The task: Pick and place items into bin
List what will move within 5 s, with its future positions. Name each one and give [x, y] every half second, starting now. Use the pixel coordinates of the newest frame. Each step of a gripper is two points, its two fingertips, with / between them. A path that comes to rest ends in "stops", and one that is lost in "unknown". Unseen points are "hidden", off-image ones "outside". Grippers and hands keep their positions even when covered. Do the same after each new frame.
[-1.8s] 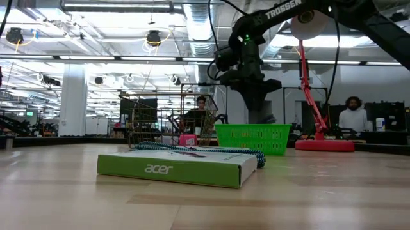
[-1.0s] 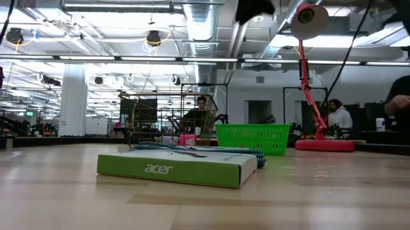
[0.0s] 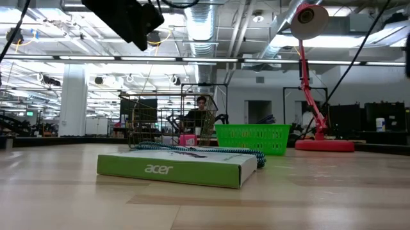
blue and black braided cable: [200, 153] [200, 153] [200, 153] [200, 153] [202, 154] [203, 153] [197, 141] [185, 101] [186, 32] [187, 4] [188, 4]
green and white Acer box: [178, 166] [178, 166] [178, 166] [178, 166] [178, 166] [178, 166] [175, 167] [169, 169] stops
robot's left gripper: [145, 49]/[133, 42] [131, 86]/[117, 82] [136, 133]/[122, 134] [150, 138]/[138, 139] [146, 163]/[134, 167] [145, 160]/[138, 161] [124, 161]/[123, 161] [138, 93]/[138, 93] [173, 16]/[173, 16] [173, 12]/[173, 12] [174, 12]/[174, 12]

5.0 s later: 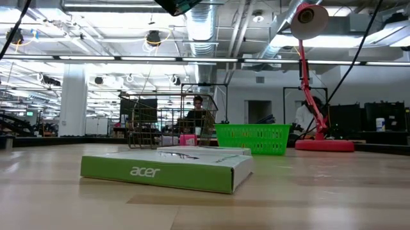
blue and black braided cable: [188, 4] [188, 4] [190, 4] [219, 11] [251, 46] [253, 88] [251, 110] [252, 125] stops
robot's left gripper: [174, 12]/[174, 12] [174, 12]/[174, 12] [173, 12]/[173, 12] outside outside outside outside outside outside [167, 52]/[166, 51] [158, 83]/[150, 84]
robot's right gripper: outside outside outside [250, 4]/[250, 5] [267, 42]/[268, 42] [264, 84]/[265, 84] [259, 112]/[260, 112] [246, 113]/[249, 113] [252, 90]/[257, 91] [262, 29]/[264, 34] outside

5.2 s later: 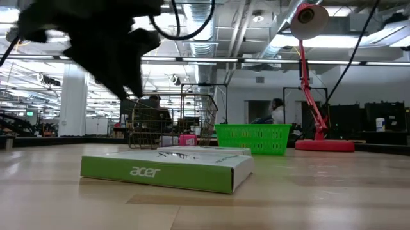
green and white Acer box: [169, 169] [169, 169] [169, 169] [163, 168] [159, 168] [160, 167] [166, 161] [172, 155] [177, 141] [158, 168] [156, 168]
robot's left gripper: [140, 97]/[127, 99] [104, 111]/[81, 114] [98, 112]/[76, 115] [93, 113]/[70, 115] [91, 114]/[68, 117] [87, 117]/[63, 120] [87, 116]/[64, 119] [91, 115]/[68, 117] [100, 106]/[78, 102] [128, 82]/[109, 86] [111, 119]/[88, 131]
robot's right gripper: outside [313, 23]/[313, 24] [225, 120]/[225, 120] [250, 160]/[250, 160] [266, 192]/[266, 192] [208, 139]/[208, 139] [237, 179]/[237, 179] [252, 189]/[252, 189] [259, 193]/[259, 193] [269, 200]/[269, 200] [257, 189]/[257, 189]

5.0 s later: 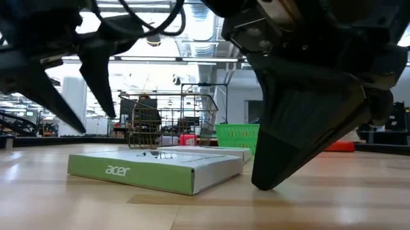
green and white Acer box: [156, 168] [147, 168] [147, 168] [146, 169] [153, 171] [161, 173] [180, 173] [184, 172] [190, 172] [191, 173] [201, 175]
robot's left gripper: [111, 119]/[88, 131] [110, 116]/[88, 128] [110, 116]/[87, 128] [110, 116]/[87, 128] [117, 115]/[95, 128] [107, 135]/[84, 135] [131, 131]/[117, 126] [153, 146]/[147, 142] [144, 130]/[138, 114] [152, 133]/[150, 118] [149, 135]/[147, 121]
robot's right gripper: [257, 189]/[257, 189] [202, 149]/[202, 149] [182, 140]/[182, 140] [177, 165]/[177, 165] [207, 187]/[207, 187] [219, 195]/[219, 195] [248, 203]/[248, 203] [250, 203]/[250, 203] [259, 199]/[259, 199] [260, 217]/[260, 217] [289, 214]/[289, 214]

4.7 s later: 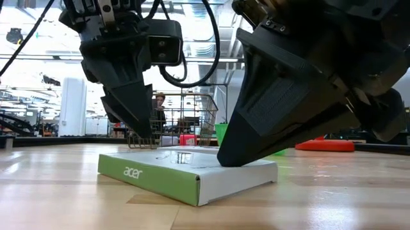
green and white Acer box: [189, 173] [210, 175] [218, 176] [218, 176] [215, 177] [209, 179] [208, 180] [212, 180] [216, 180] stops
robot's left gripper: [150, 134]/[148, 120] [151, 135]/[149, 121] [163, 124]/[163, 107] [166, 121]/[167, 103] [167, 120]/[167, 102] [167, 120]/[167, 102] [167, 120]/[167, 102] [167, 120]/[168, 101] [161, 121]/[162, 101] [157, 124]/[158, 106] [160, 123]/[161, 104]
robot's right gripper: [264, 219]/[264, 219] [296, 217]/[296, 217] [303, 223]/[303, 223] [310, 226]/[310, 226] outside outside outside outside outside outside outside

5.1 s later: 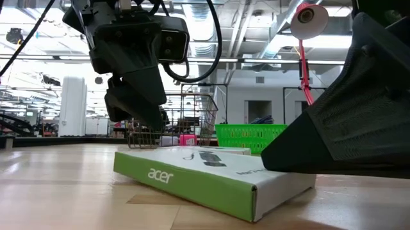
green and white Acer box: [217, 178] [218, 178] [219, 178] [224, 180] [232, 180] [233, 180] [248, 177] [271, 167] [263, 168] [251, 172] [252, 179]
robot's left gripper: [160, 122]/[162, 104] [158, 123]/[159, 103] [128, 174]/[127, 156] [146, 174]/[147, 154] [158, 167]/[161, 146] [144, 175]/[144, 156] [164, 163]/[168, 141] [215, 123]/[222, 97] [189, 136]/[193, 110] [172, 138]/[175, 112] [162, 163]/[165, 144]

